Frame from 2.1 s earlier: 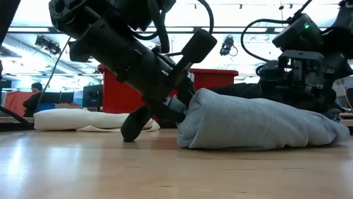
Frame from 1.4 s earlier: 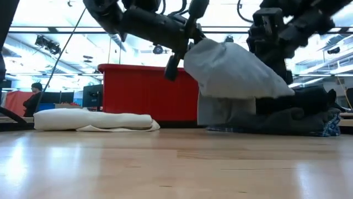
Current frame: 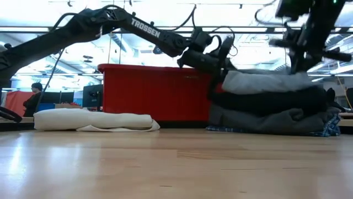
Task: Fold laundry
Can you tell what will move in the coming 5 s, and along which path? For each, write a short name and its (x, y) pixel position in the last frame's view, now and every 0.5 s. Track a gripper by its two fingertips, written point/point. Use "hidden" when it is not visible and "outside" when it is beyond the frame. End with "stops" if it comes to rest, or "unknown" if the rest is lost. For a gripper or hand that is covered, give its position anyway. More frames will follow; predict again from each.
cream folded cloth: (95, 121) (95, 121) (95, 121) (95, 121) (95, 121) (95, 121) (88, 121) stops
robot's left gripper: (243, 76)/(244, 74) (232, 75)/(237, 62) (218, 48)/(222, 36) (187, 59)/(193, 49) (156, 83)/(163, 79) (150, 88)/(158, 84) (150, 98)/(158, 94) (154, 88)/(161, 85) (153, 76)/(159, 71) (120, 61)/(129, 55) (102, 69)/(117, 63)
robot's right gripper: (293, 81)/(295, 82) (283, 63)/(300, 69) (260, 61)/(272, 66) (253, 75)/(263, 80) (225, 36)/(232, 41) (198, 54)/(204, 57) (202, 86)/(208, 88) (201, 81)/(207, 84) (205, 82)/(211, 84) (221, 63)/(230, 66) (220, 74)/(230, 79)

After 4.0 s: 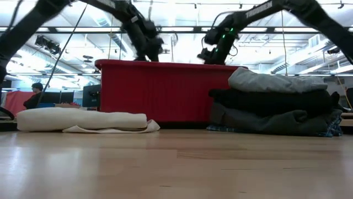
red plastic bin: (170, 92) (170, 92) (170, 92) (171, 92) (173, 89) (170, 72) (172, 74) (174, 78) (178, 81) (182, 83) (180, 91)
robot's left gripper: (153, 76)/(159, 71) (120, 61)/(129, 55) (102, 69)/(117, 63) (111, 83)/(123, 78) (123, 83)/(127, 81) (130, 51)/(133, 50) (129, 51)/(132, 50) (128, 62)/(131, 61) (127, 66)/(134, 63) (126, 66)/(133, 64) (121, 65)/(128, 64)
robot's right gripper: (205, 82)/(211, 84) (221, 63)/(230, 66) (220, 74)/(230, 79) (218, 80)/(226, 85) (220, 82)/(223, 83) (216, 73)/(219, 74) (216, 72)/(219, 73) (227, 73)/(230, 74) (227, 71)/(232, 73) (227, 71)/(232, 73) (223, 65)/(233, 70)

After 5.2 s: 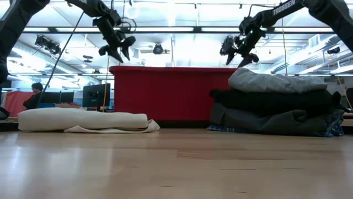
light gray garment: (276, 82) (276, 82) (276, 82) (275, 88) (267, 91) (249, 85) (232, 80) stops
black garment: (273, 101) (273, 101) (273, 101) (272, 104) (267, 107) (256, 104) (244, 100) stops
dark gray garment: (274, 121) (274, 121) (274, 121) (273, 122) (266, 123) (252, 123) (238, 122) stops
blue plaid garment: (276, 129) (276, 129) (276, 129) (276, 129) (270, 130) (258, 130) (247, 130) stops
robot's left gripper: (123, 63)/(130, 61) (144, 36)/(148, 33) (175, 32)/(180, 26) (181, 27)/(188, 19) (161, 36)/(169, 31) (163, 35)/(168, 29) (175, 64)/(189, 48) (179, 67)/(209, 43) (174, 90)/(204, 74) (191, 76)/(216, 54) (200, 35)/(218, 12)
robot's right gripper: (225, 64)/(236, 68) (229, 40)/(235, 47) (253, 19)/(259, 28) (264, 80)/(271, 87) (252, 105)/(260, 114) (219, 68)/(227, 83) (250, 57)/(260, 73) (260, 77)/(268, 95) (252, 84)/(261, 101) (255, 84)/(265, 100) (254, 79)/(264, 96)

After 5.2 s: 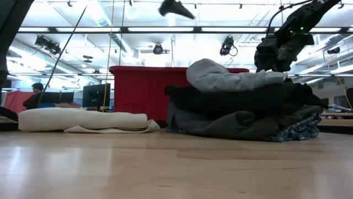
light gray garment: (233, 78) (233, 78) (233, 78) (233, 78) (234, 78) (235, 78) (242, 78) (249, 78) (246, 80) stops
black garment: (244, 100) (244, 100) (244, 100) (244, 100) (245, 100) (248, 99) (255, 99) (263, 99) stops
dark gray garment: (238, 122) (238, 122) (238, 122) (238, 122) (240, 122) (242, 121) (248, 121) (255, 121) stops
blue plaid garment: (247, 130) (247, 130) (247, 130) (247, 130) (247, 130) (249, 130) (255, 130) (262, 130) stops
robot's left gripper: (195, 18)/outside (155, 44)/(169, 33) (160, 75)/(172, 48) (173, 111)/(195, 79) (189, 124)/(205, 94) (194, 120)/(208, 90) (207, 124)/(222, 99) (220, 113)/(226, 105) (216, 99)/(223, 84) (186, 132)/(202, 116) (194, 137)/(213, 114)
robot's right gripper: (254, 79)/(264, 95) (255, 79)/(265, 96) (254, 72)/(263, 92) (262, 73)/(271, 94) (259, 83)/(265, 101) (260, 113)/(271, 133) (254, 112)/(264, 133) (259, 120)/(261, 126) (263, 122)/(266, 129) stops

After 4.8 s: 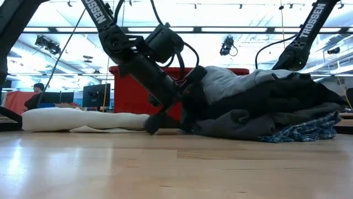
light gray garment: (243, 82) (249, 79) (250, 78) (251, 78) (252, 77) (252, 77) (249, 78) (245, 79) stops
dark gray garment: (256, 122) (259, 121) (261, 121) (262, 121) (263, 121) (263, 121) (259, 121) stops
robot's left gripper: (193, 137)/(210, 118) (201, 131)/(221, 105) (183, 136)/(213, 105) (180, 109)/(213, 70) (187, 81)/(210, 47) (196, 79)/(216, 46) (192, 83)/(215, 51) (205, 113)/(229, 80) (212, 133)/(233, 100) (195, 136)/(221, 107) (208, 140)/(229, 110)
robot's right gripper: (263, 121)/(266, 128) (265, 120)/(268, 127) (268, 120)/(271, 127) (272, 124)/(275, 131) (272, 126)/(275, 132) (269, 126)/(273, 133) (266, 126)/(269, 132) (264, 126)/(268, 132) (264, 126)/(268, 132) (266, 125)/(271, 132) (263, 122)/(266, 130)

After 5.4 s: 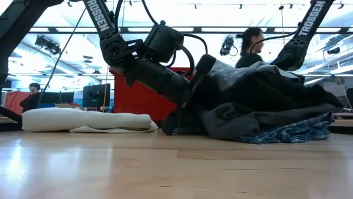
light gray garment: (244, 76) (247, 67) (236, 23) hidden hidden (186, 22) (184, 37) (180, 59) (180, 73) hidden hidden
black garment: (265, 93) (266, 83) (254, 38) (244, 9) (217, 2) (195, 25) (184, 50) (180, 71) hidden hidden hidden
dark gray garment: (258, 119) (259, 112) (252, 65) (237, 29) (214, 18) (194, 41) hidden hidden hidden hidden hidden
blue plaid garment: (259, 130) (260, 126) (243, 90) (227, 51) (207, 37) (191, 54) hidden hidden hidden hidden hidden
robot's left gripper: (213, 129)/(226, 111) (224, 110)/(228, 101) (219, 69)/(221, 61) (216, 34)/(219, 26) (201, 17)/(203, 10) (179, 36)/(181, 31) (171, 62)/(173, 58) (163, 82)/(169, 75) (155, 87)/(163, 79) (143, 94)/(153, 88) (141, 63)/(150, 58)
robot's right gripper: (254, 120)/(256, 127) (245, 102)/(249, 108) (240, 63)/(241, 70) (229, 25)/(230, 31) (214, 9)/(213, 14) (196, 30)/(196, 35) (184, 55)/(184, 58) (185, 65)/(186, 73) (198, 75)/(203, 83) (201, 68)/(207, 75) (197, 51)/(201, 59)

